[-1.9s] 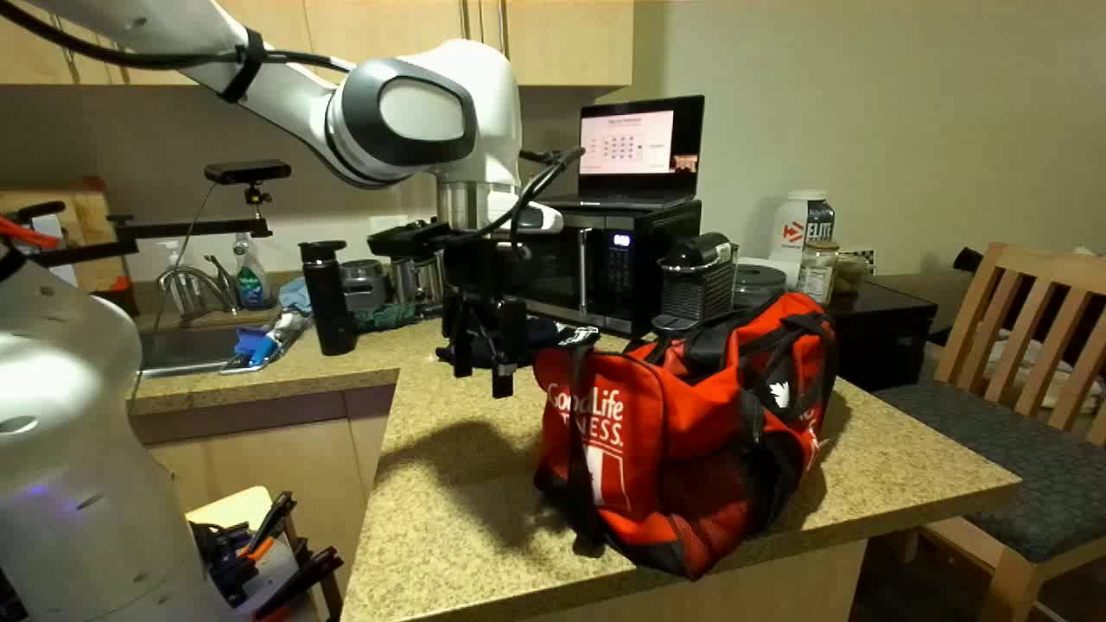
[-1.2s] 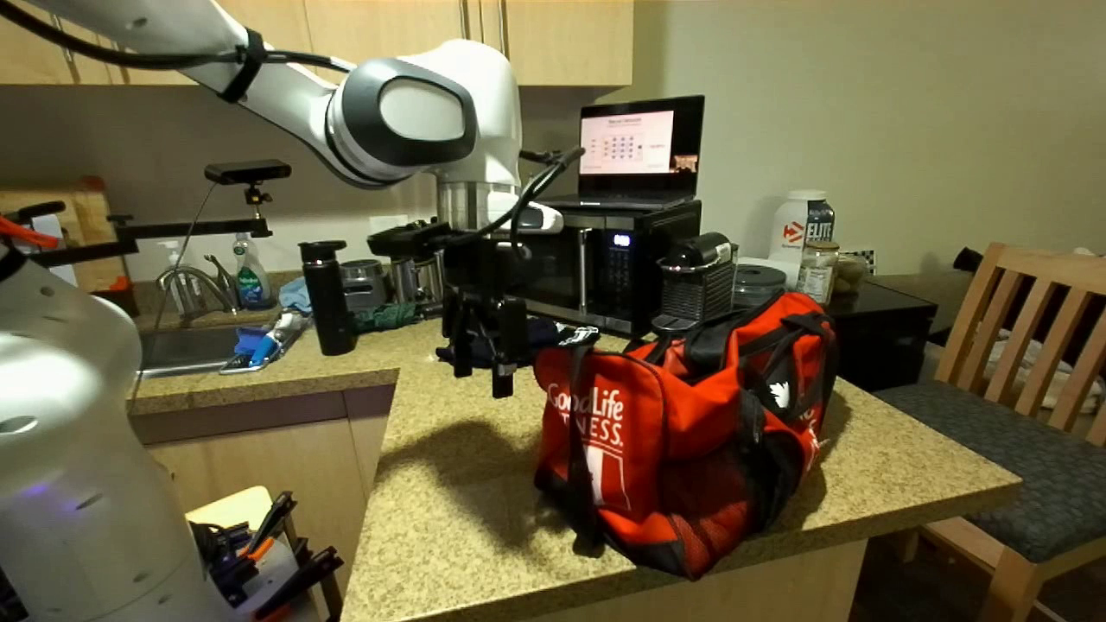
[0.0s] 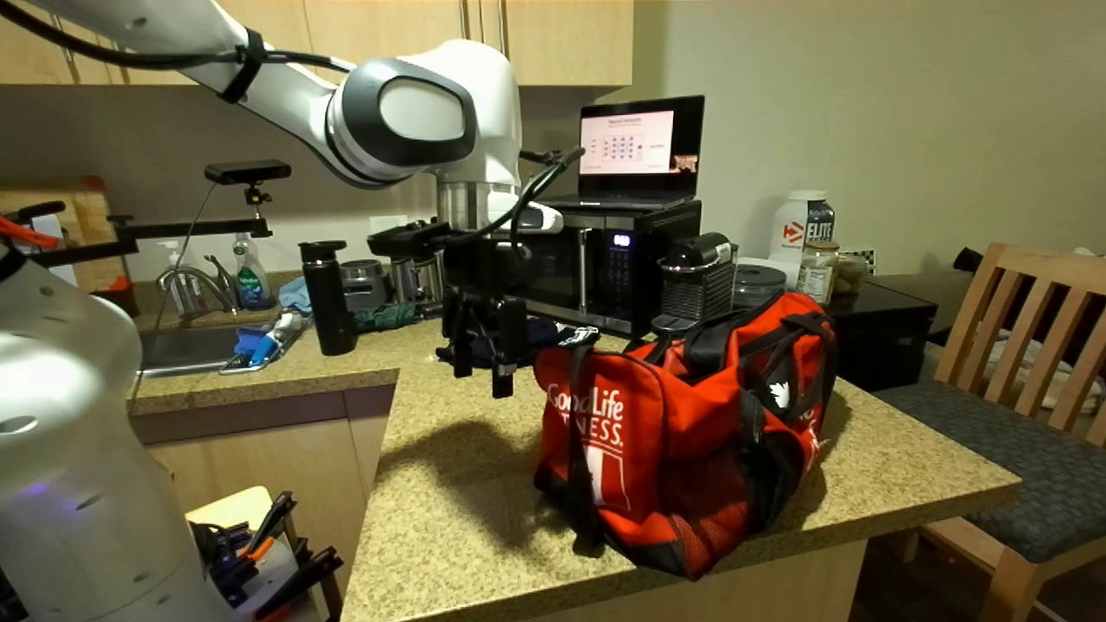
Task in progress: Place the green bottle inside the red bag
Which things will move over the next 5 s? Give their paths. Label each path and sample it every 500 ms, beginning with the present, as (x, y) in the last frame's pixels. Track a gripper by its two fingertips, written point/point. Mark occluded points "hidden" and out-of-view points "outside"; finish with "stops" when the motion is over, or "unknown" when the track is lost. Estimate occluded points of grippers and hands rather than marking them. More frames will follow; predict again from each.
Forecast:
gripper: (502, 396)/(466, 378) (502, 395)/(466, 378) (517, 367)/(478, 355) (536, 339)/(494, 333) (547, 328)/(506, 323) (546, 324)/(507, 318) (528, 319)/(489, 312) (518, 321)/(479, 314) (518, 321)/(479, 314) (521, 318)/(482, 312) (530, 322)/(490, 316)

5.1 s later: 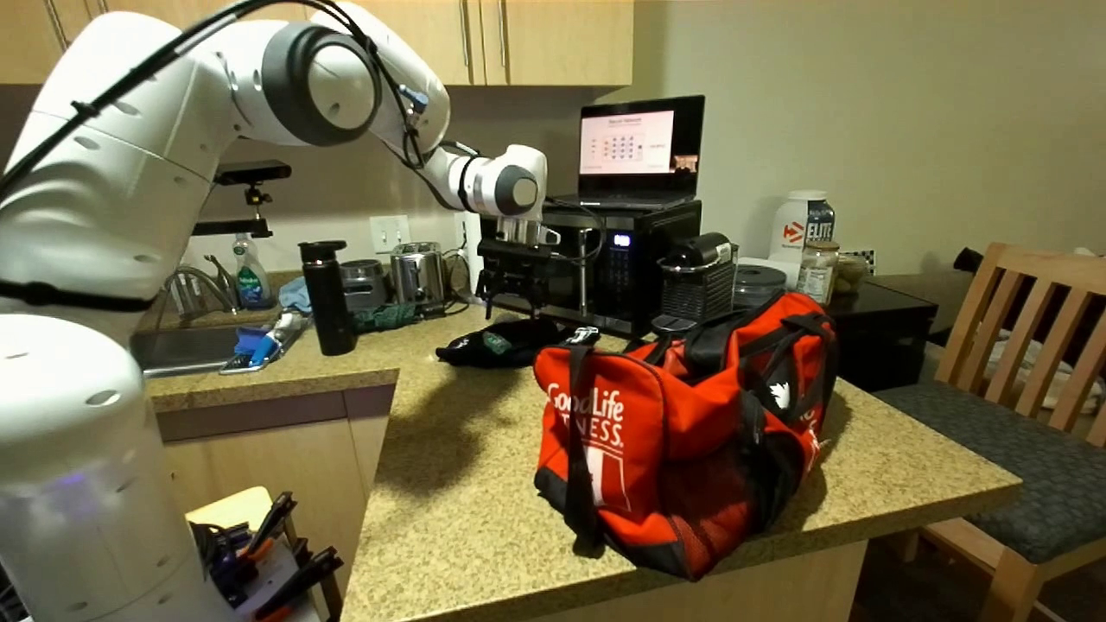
green bottle: (496, 342) (496, 342) (496, 342) (496, 342) (496, 342) (496, 342) (493, 342) (501, 334) (513, 320) (527, 300) (543, 292)
gripper: (531, 325)/(491, 319) (533, 328)/(494, 324) (527, 332)/(488, 326) (523, 337)/(484, 330) (516, 343)/(478, 336) (509, 347)/(477, 341) (501, 348)/(485, 345) (503, 347)/(488, 344) (522, 323)/(507, 321) (536, 301)/(521, 297) (553, 296)/(539, 292)

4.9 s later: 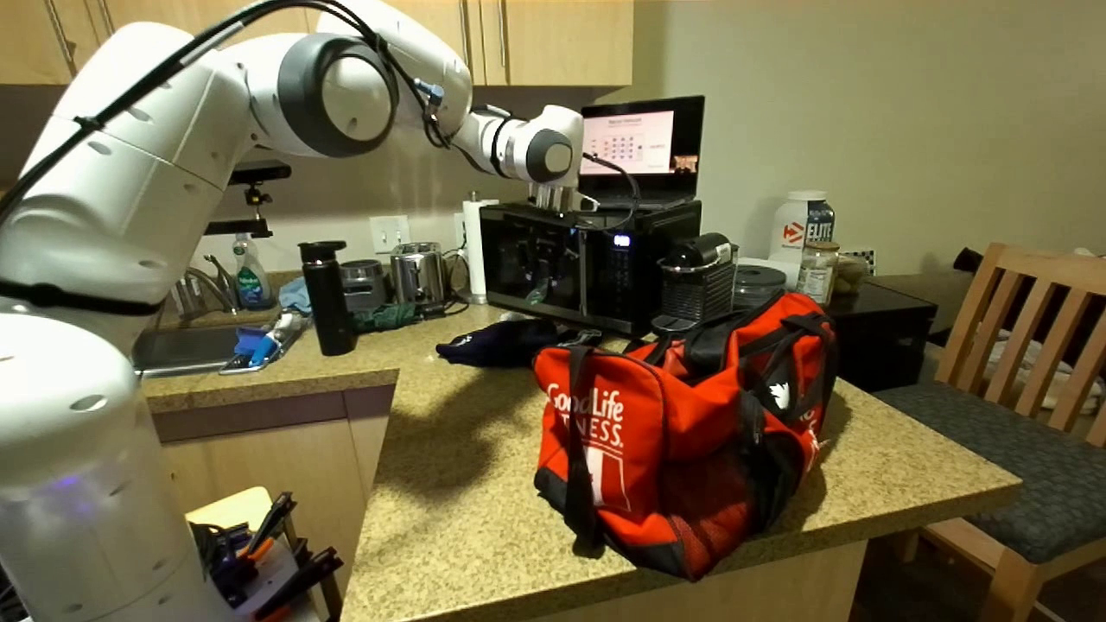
green bottle: (539, 292) (552, 291) (563, 290) (560, 288) (557, 286) (556, 285) (578, 285) (622, 286) (665, 289) (690, 295) hidden
gripper: (549, 295)/(534, 292) (564, 298)/(551, 294) (571, 295)/(559, 290) (566, 289)/(555, 283) (563, 291)/(553, 285) (563, 291)/(553, 285) (575, 293)/(565, 287) (627, 293)/(617, 287) (669, 297)/(661, 289) (696, 300)/(689, 293) (702, 307)/(694, 295)

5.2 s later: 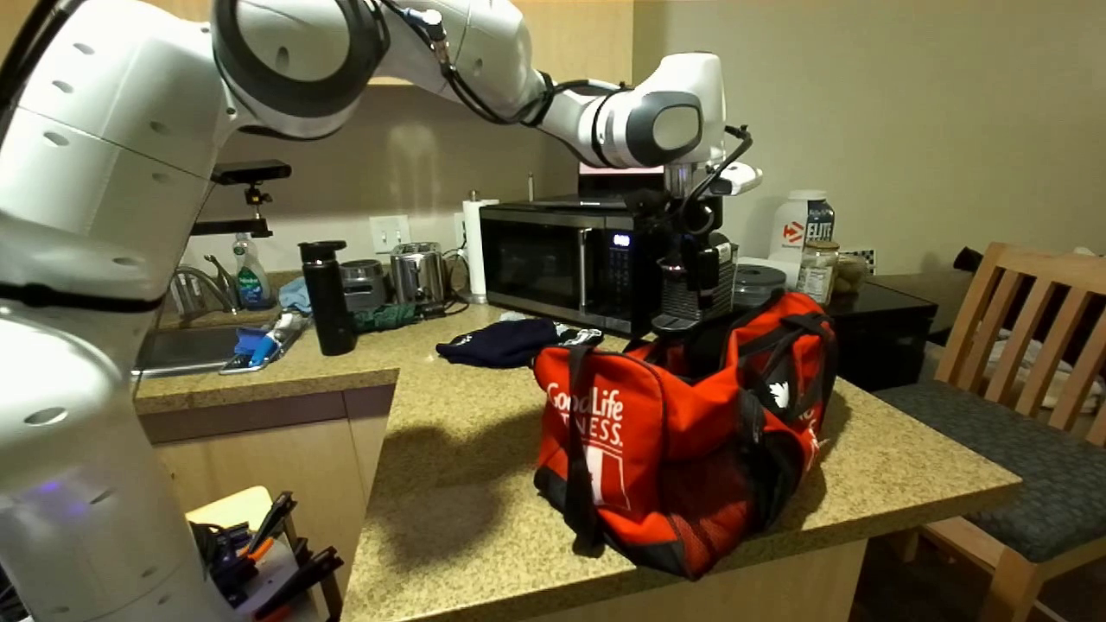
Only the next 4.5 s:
gripper: (706, 308)/(696, 292) (697, 285)/(680, 266) (659, 279)/(632, 263) (640, 290)/(605, 276) (631, 279)/(590, 267) (627, 279)/(586, 267) (602, 290)/(563, 277) (575, 291)/(536, 277) (570, 282)/(530, 271) (562, 261)/(521, 251)

